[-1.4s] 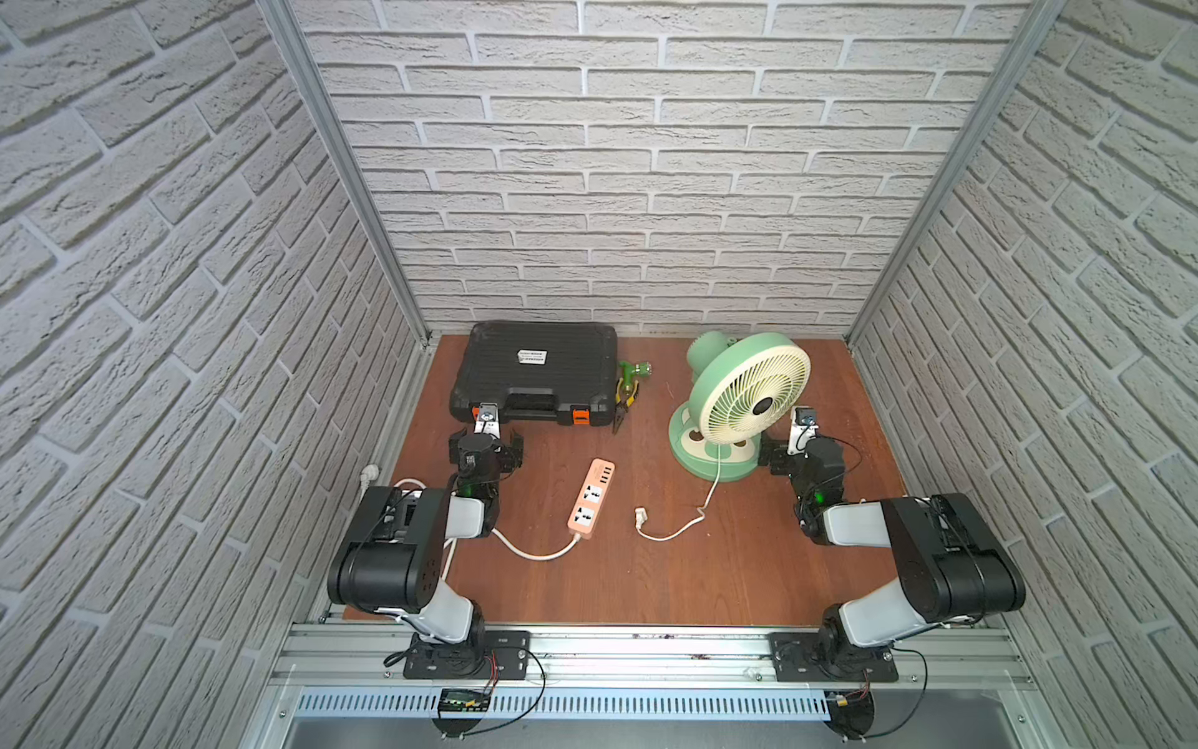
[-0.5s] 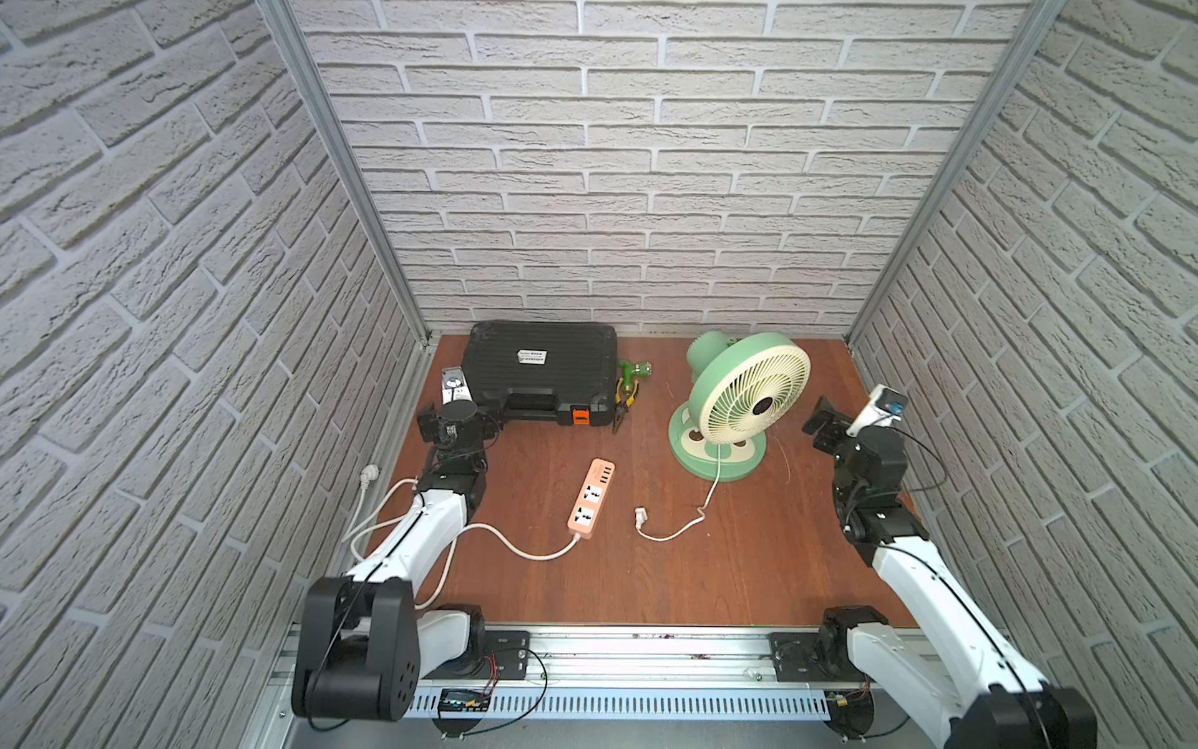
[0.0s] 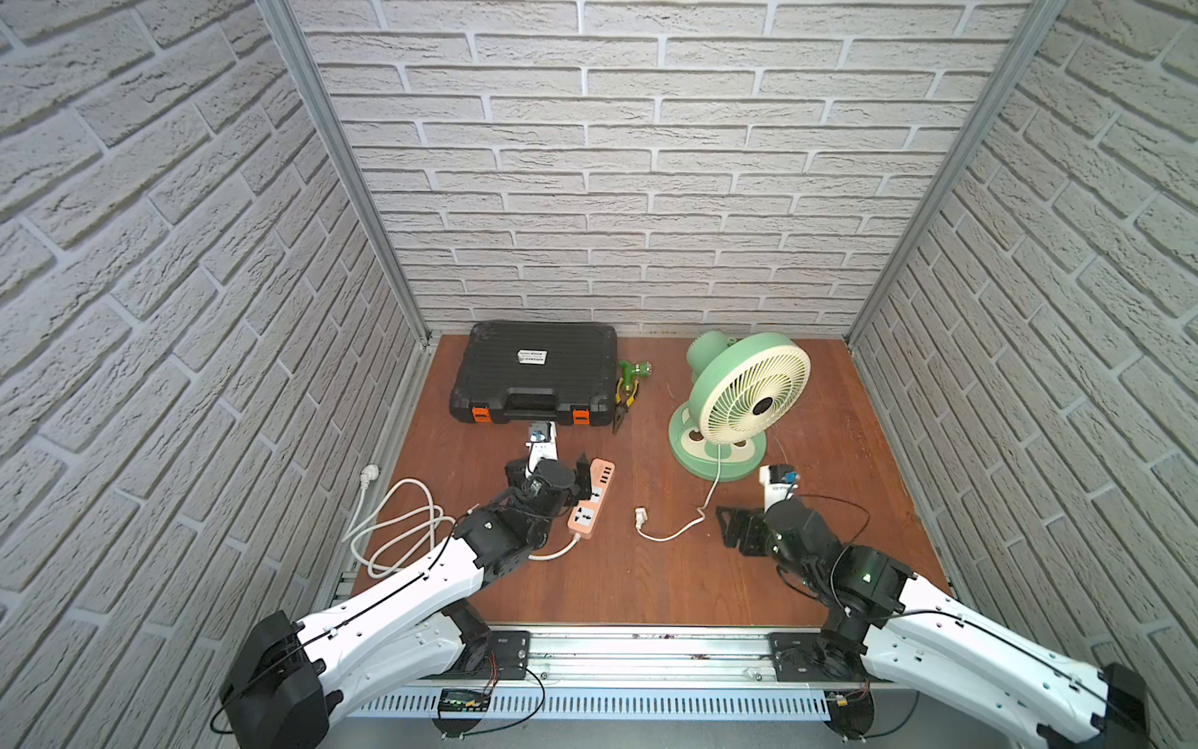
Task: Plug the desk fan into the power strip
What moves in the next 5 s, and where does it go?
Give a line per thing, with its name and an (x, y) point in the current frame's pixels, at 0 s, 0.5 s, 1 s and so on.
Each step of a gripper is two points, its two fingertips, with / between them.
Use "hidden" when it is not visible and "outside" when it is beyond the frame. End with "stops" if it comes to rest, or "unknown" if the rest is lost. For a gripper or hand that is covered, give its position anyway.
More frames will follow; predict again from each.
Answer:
white fan plug: (640, 515) (640, 515) (640, 515) (640, 514) (639, 513) (640, 513) (642, 509) (643, 508) (644, 506) (644, 485) (640, 463)
robot's left gripper: (534, 459)/(581, 453) (545, 470)/(590, 465) (554, 475)/(590, 473) (557, 473)/(591, 471) (558, 476)/(591, 474) (559, 475)/(592, 473) (562, 473)/(596, 473) (564, 473)/(597, 473) (568, 473)/(601, 474) (583, 484)/(623, 495) (620, 478)/(656, 510)
robot's right gripper: (719, 509)/(756, 512) (634, 560)/(668, 547) (645, 531)/(646, 531) (635, 545)/(660, 538) (642, 535)/(664, 535) (654, 546)/(676, 543) (652, 550)/(675, 549) (662, 561)/(684, 559) (652, 539)/(666, 539) (664, 512)/(666, 512) (669, 482)/(670, 483)

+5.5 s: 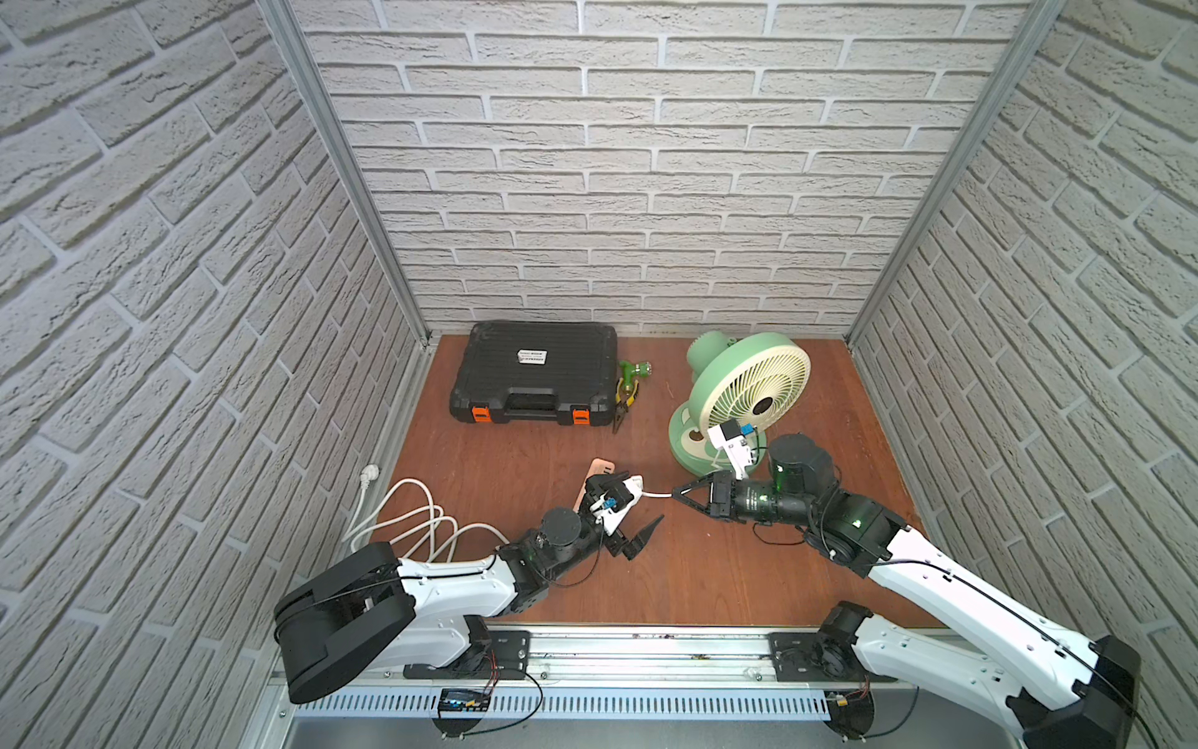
white fan plug: (633, 487) (634, 499) (635, 506) (637, 506) (641, 506) (644, 506) (647, 504) (654, 501) (657, 499) (650, 499) (648, 496)
robot's left gripper: (630, 477)/(663, 516) (643, 489)/(667, 525) (651, 498)/(665, 522) (653, 502)/(660, 514) (656, 501)/(660, 509) (661, 499)/(665, 505) (661, 500)/(665, 507) (650, 481)/(677, 526) (645, 479)/(673, 527) (651, 489)/(669, 520) (641, 473)/(670, 518)
robot's right gripper: (672, 494)/(674, 495) (671, 502)/(673, 503) (679, 494)/(680, 495) (681, 490)/(682, 491) (686, 492)/(690, 496) (658, 531)/(678, 524) (640, 505)/(657, 500) (651, 496)/(653, 496) (669, 485)/(670, 486) (659, 485)/(659, 486) (657, 483)/(658, 484)

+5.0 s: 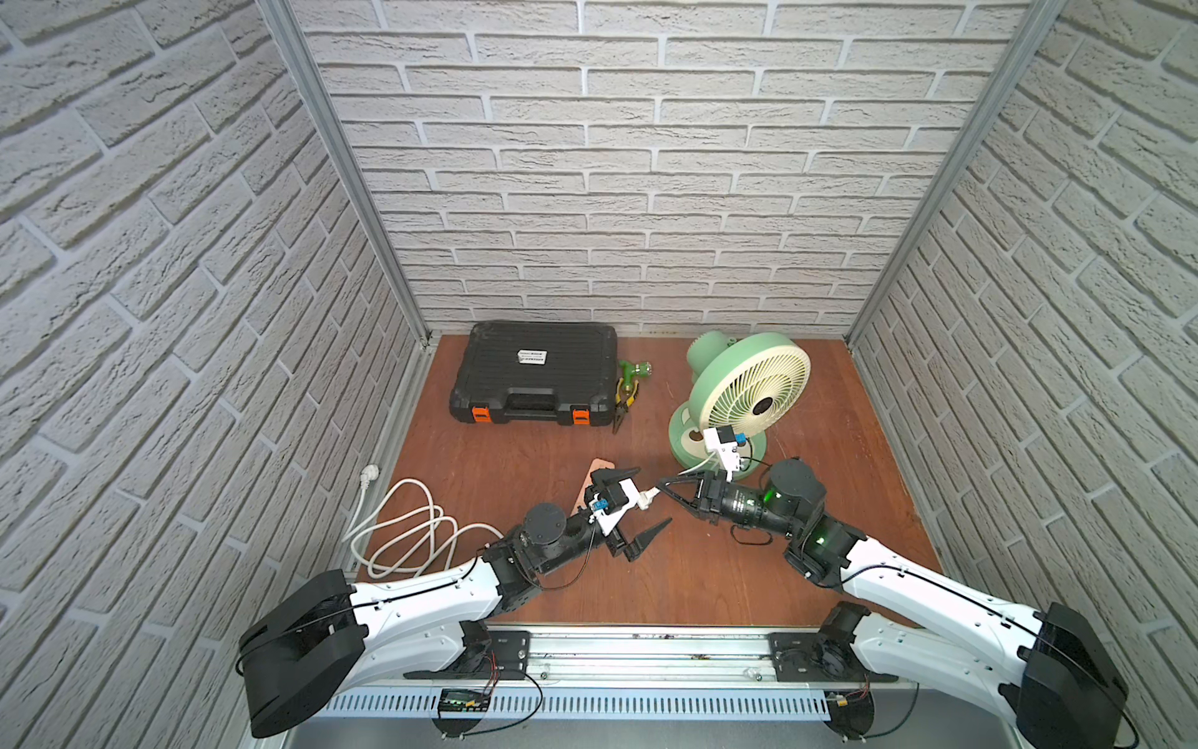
white fan plug: (648, 496) (648, 496) (647, 499) (644, 501) (642, 502) (644, 503) (645, 505) (659, 503) (682, 487) (676, 482) (663, 483)
robot's left gripper: (641, 473)/(670, 518) (640, 476)/(664, 513) (650, 491)/(656, 502) (651, 492)/(657, 502) (653, 495)/(660, 506) (656, 497)/(662, 508) (655, 501)/(661, 513) (630, 471)/(662, 514) (555, 487)/(600, 492) (558, 480)/(606, 482) (549, 496)/(595, 500)
robot's right gripper: (657, 483)/(658, 484) (658, 483)/(658, 484) (659, 485)/(660, 486) (655, 501)/(668, 502) (648, 503)/(663, 500) (646, 505)/(658, 503) (648, 506)/(653, 505) (655, 503)/(661, 502) (690, 483)/(696, 483) (674, 477)/(681, 477) (664, 482)/(671, 482)

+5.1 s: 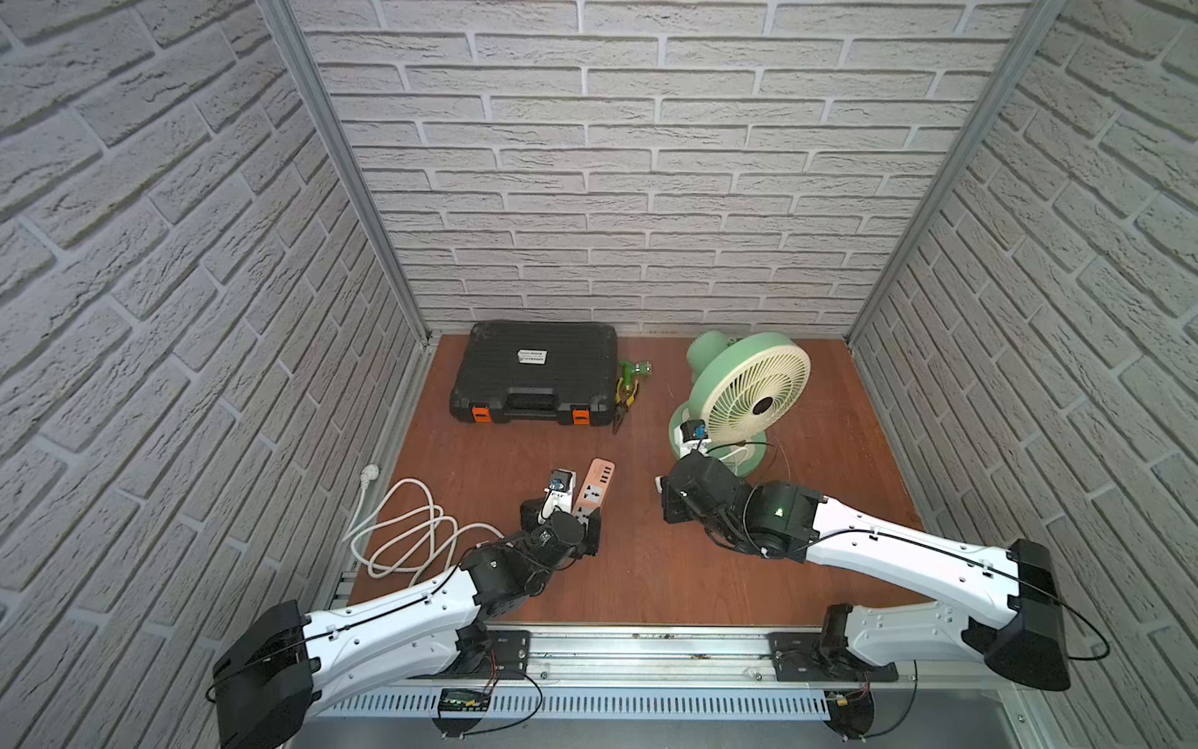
white fan plug: (661, 483) (657, 489) (659, 492) (662, 493) (665, 494) hidden (603, 504) (599, 502) hidden hidden hidden
pink power strip: (592, 496) (593, 496) (603, 496) (606, 494) (606, 494) (606, 494) (606, 494) (608, 494) stops
robot's left gripper: (551, 503)/(597, 508) (566, 519)/(609, 518) (583, 516)/(616, 514) (597, 513)/(621, 511) (590, 504)/(629, 499) (558, 509)/(571, 506) (574, 515)/(574, 515) (588, 511)/(588, 511) (589, 516)/(589, 516) (588, 518)/(588, 518) (600, 516)/(600, 516)
robot's right gripper: (663, 481)/(669, 481) (659, 486)/(666, 485) (660, 490)/(667, 490) (664, 490)/(671, 490) (670, 489)/(677, 489) (643, 492)/(650, 493) (618, 493)/(625, 493) (614, 494)/(621, 495) stops

